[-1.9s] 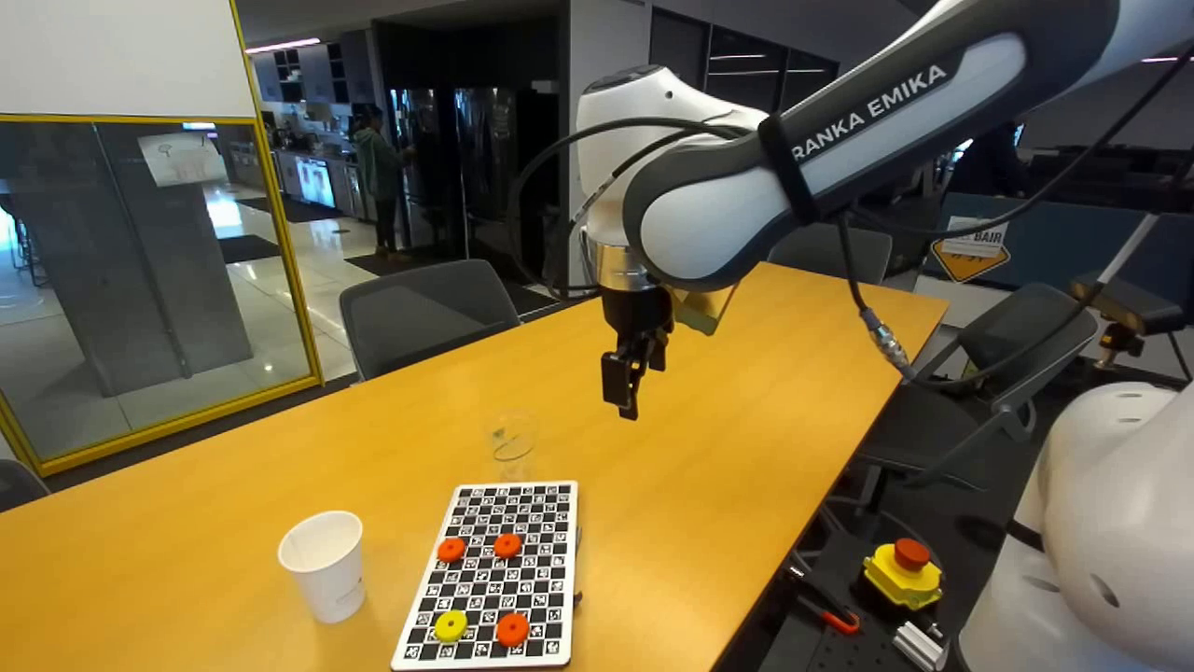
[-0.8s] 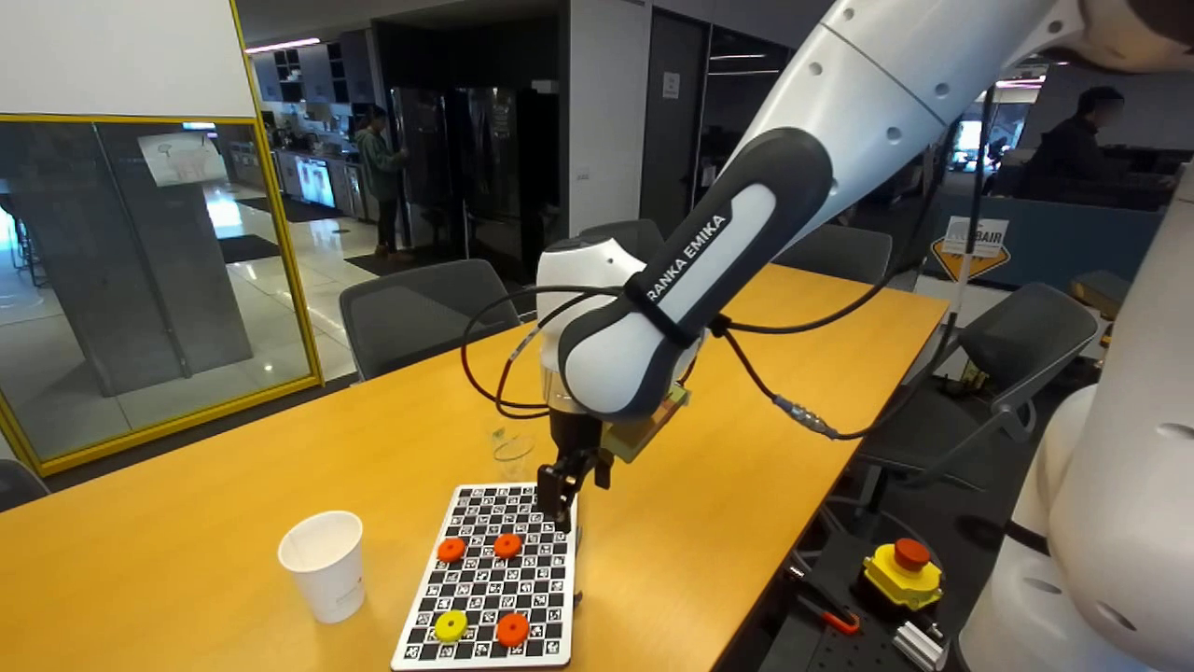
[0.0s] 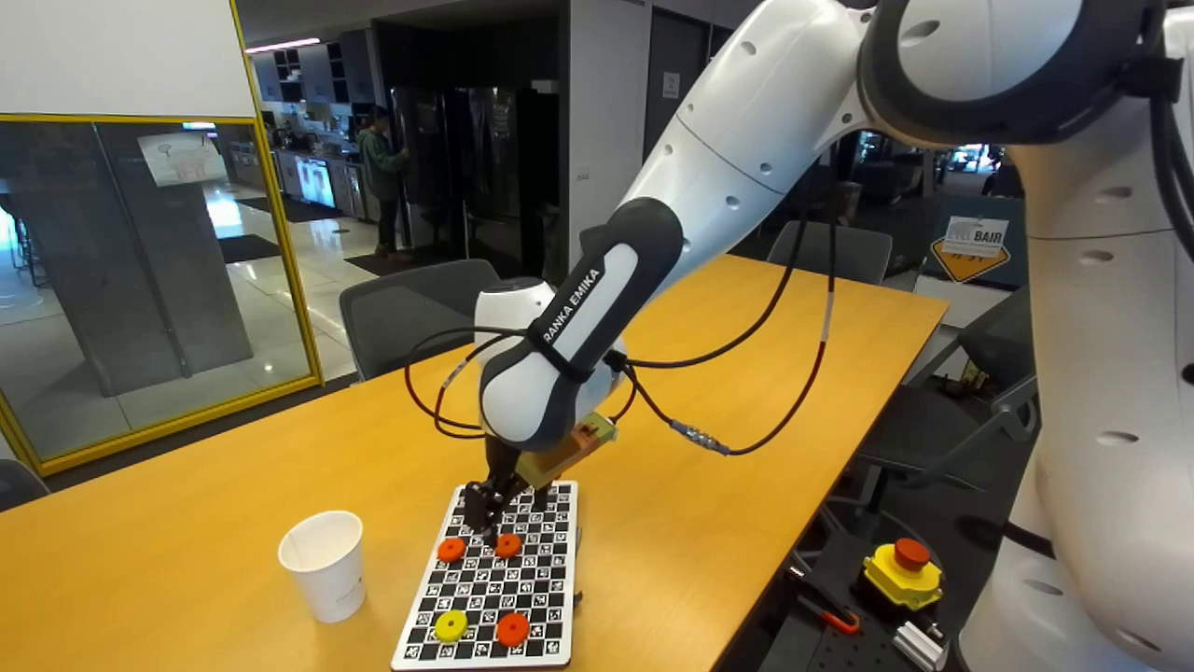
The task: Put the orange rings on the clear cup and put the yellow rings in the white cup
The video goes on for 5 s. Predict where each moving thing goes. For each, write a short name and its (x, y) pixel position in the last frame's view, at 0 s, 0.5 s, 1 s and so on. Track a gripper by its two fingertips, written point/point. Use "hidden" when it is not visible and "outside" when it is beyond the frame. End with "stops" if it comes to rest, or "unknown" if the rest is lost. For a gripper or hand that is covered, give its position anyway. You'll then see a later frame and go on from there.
orange ring: (507, 545) (507, 545) (507, 545) (508, 545) (509, 542) (499, 533) (493, 490) (501, 443) (507, 439) (509, 454) (511, 468)
gripper: (539, 508)/(494, 543) (526, 526)/(479, 560) (524, 534)/(475, 570) (527, 529)/(478, 563) (520, 536)/(495, 553) (513, 532)/(491, 548) (499, 483)/(476, 498) (515, 436)/(493, 447) (517, 414)/(496, 423) (524, 421)/(503, 430) (531, 411)/(491, 429)

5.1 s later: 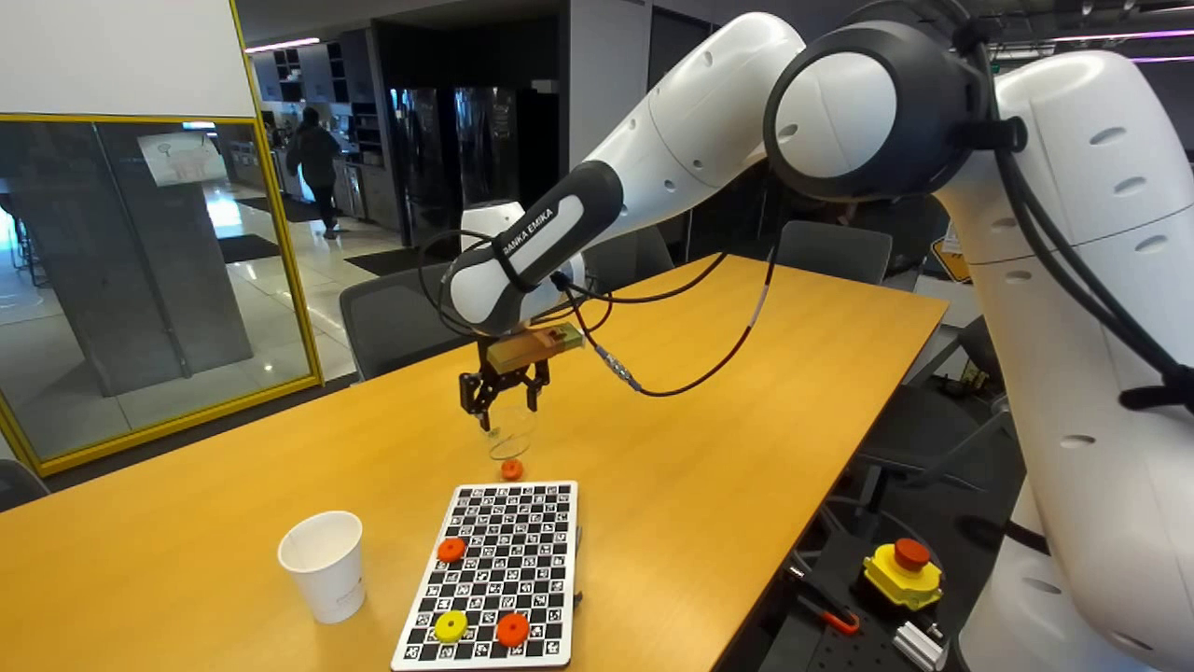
orange ring: (451, 549) (451, 549) (451, 549) (451, 549) (451, 549) (451, 549) (454, 544) (449, 522) (436, 481) (460, 450) (490, 421)
gripper: (532, 409)/(490, 428) (519, 403)/(472, 424) (471, 486)/(420, 522) (468, 544)/(418, 589) (469, 535)/(421, 578) (475, 524)/(429, 565) (468, 531)/(440, 557) (461, 532)/(440, 550) (445, 480)/(422, 495) (473, 414)/(450, 425) (509, 399)/(487, 408)

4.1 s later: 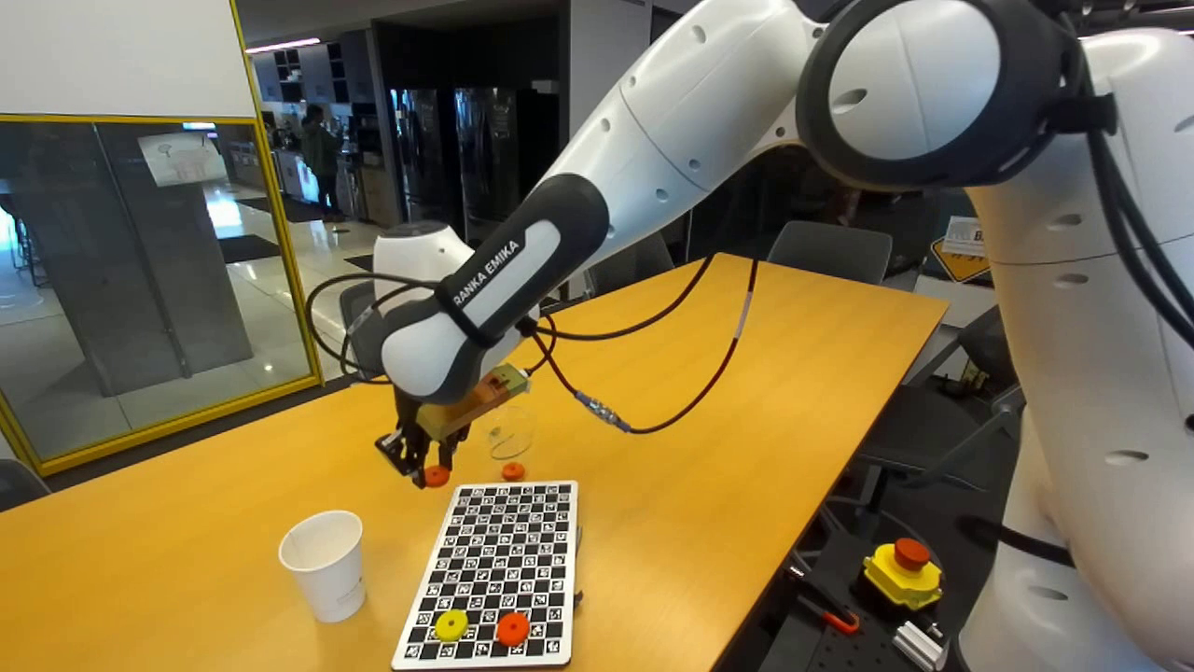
orange ring: (435, 476) (464, 446) (494, 417) (508, 416) (510, 454) hidden hidden hidden hidden hidden hidden
gripper: (445, 468)/(422, 483) (479, 410)/(457, 420) (511, 399)/(490, 408) (517, 405)/(495, 415) (525, 396)/(482, 415) (526, 413)/(478, 436) (536, 514)/(486, 556) (540, 601)/(486, 654) stops

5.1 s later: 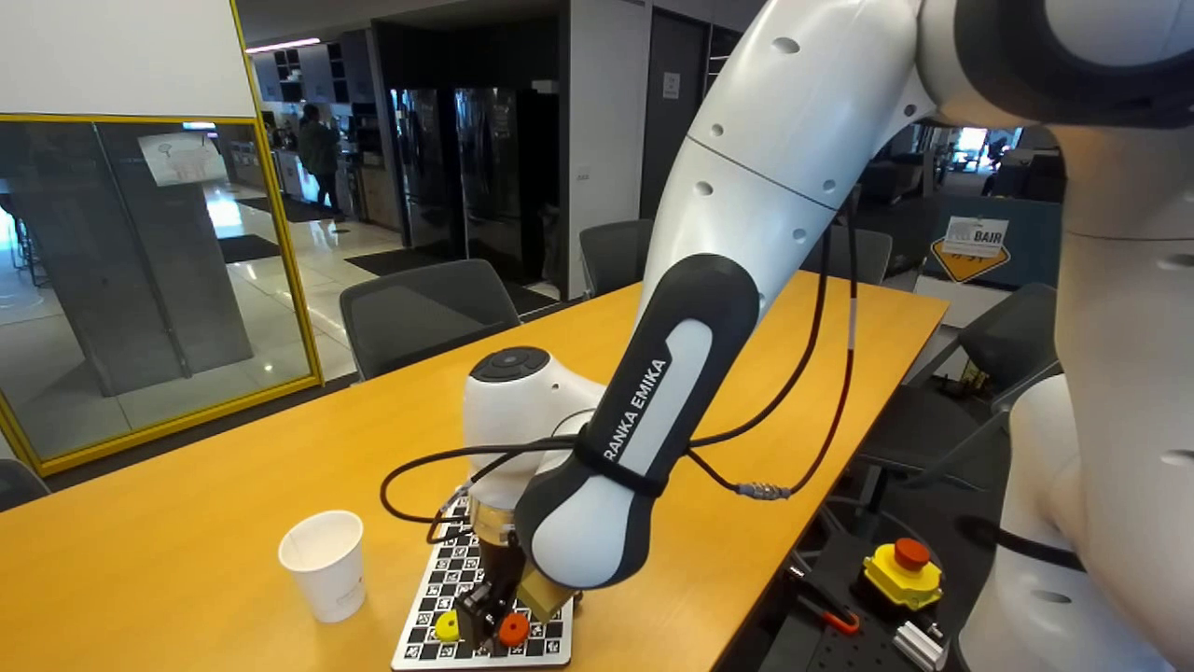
orange ring: (513, 629) (512, 605) (511, 580) (501, 490) (499, 435) (498, 423) (495, 420) (502, 417) (509, 445) (511, 463) (511, 463)
gripper: (539, 601)/(492, 649) (526, 607)/(502, 631) (522, 577)/(499, 600) (507, 485)/(484, 502) (510, 422)/(489, 435) (506, 420)/(487, 431) (505, 416)/(485, 426) (512, 413)/(493, 424) (524, 405)/(490, 424) (528, 397)/(485, 420) (528, 462)/(482, 496)

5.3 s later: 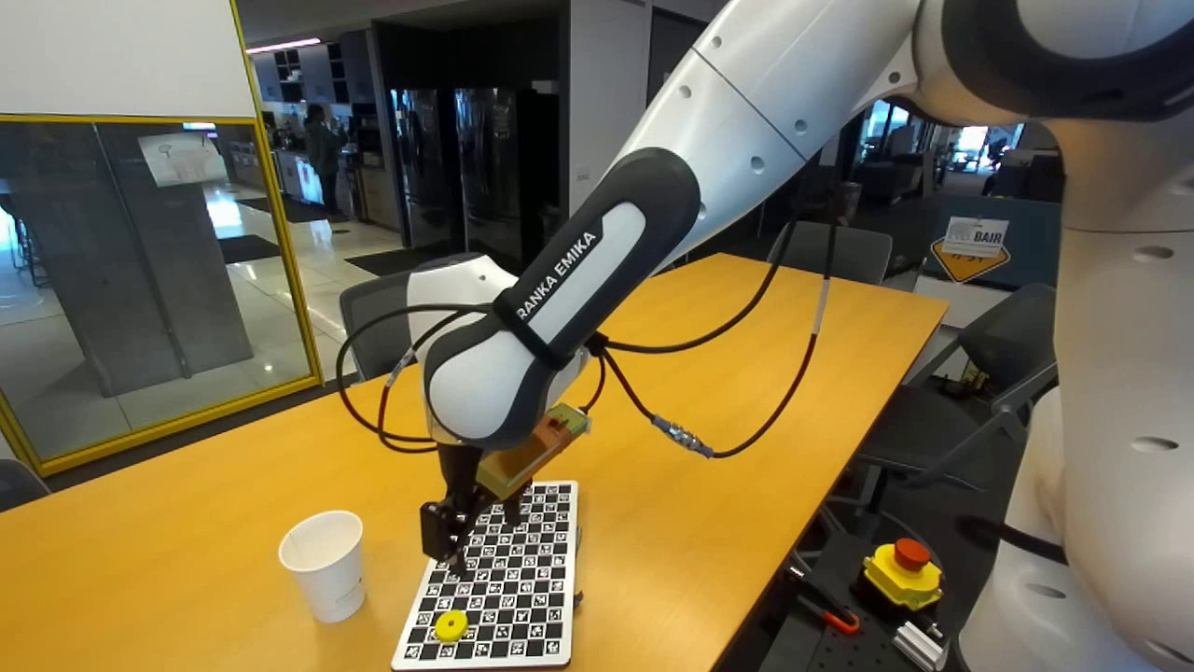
yellow ring: (450, 625) (450, 625) (450, 625) (450, 625) (450, 625) (451, 624) (446, 606) (437, 581) (420, 550) (379, 519) (352, 517)
gripper: (511, 522)/(463, 568) (502, 567)/(453, 621) (490, 589)/(440, 645) (477, 605)/(423, 664) (472, 602)/(418, 659) (475, 596)/(431, 642) (462, 606)/(436, 634) (453, 581)/(430, 606) (429, 529)/(406, 553) (380, 500)/(354, 525) (356, 499)/(329, 524)

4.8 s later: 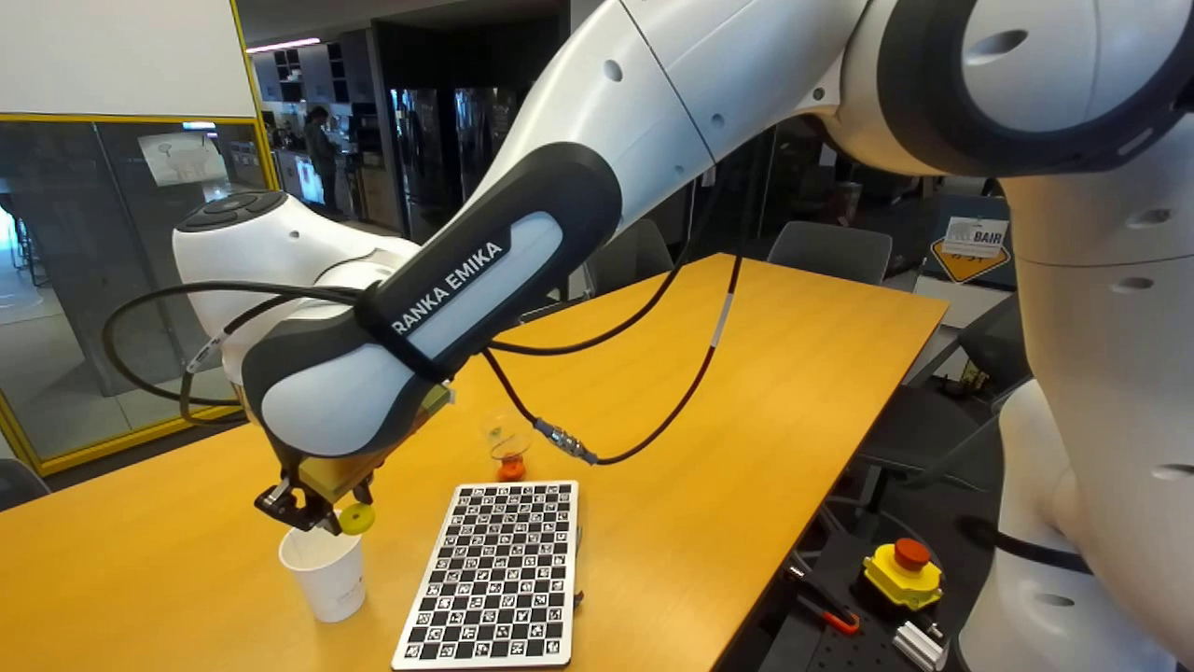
yellow ring: (356, 517) (344, 516) (333, 517) (326, 530) hidden hidden hidden hidden hidden hidden hidden
gripper: (362, 499)/(334, 525) (348, 495)/(322, 520) (338, 501)/(314, 525) (335, 506)/(301, 541) (342, 488)/(283, 544) (391, 518)/(335, 580) (451, 615)/outside (477, 659)/outside (476, 670)/outside outside outside

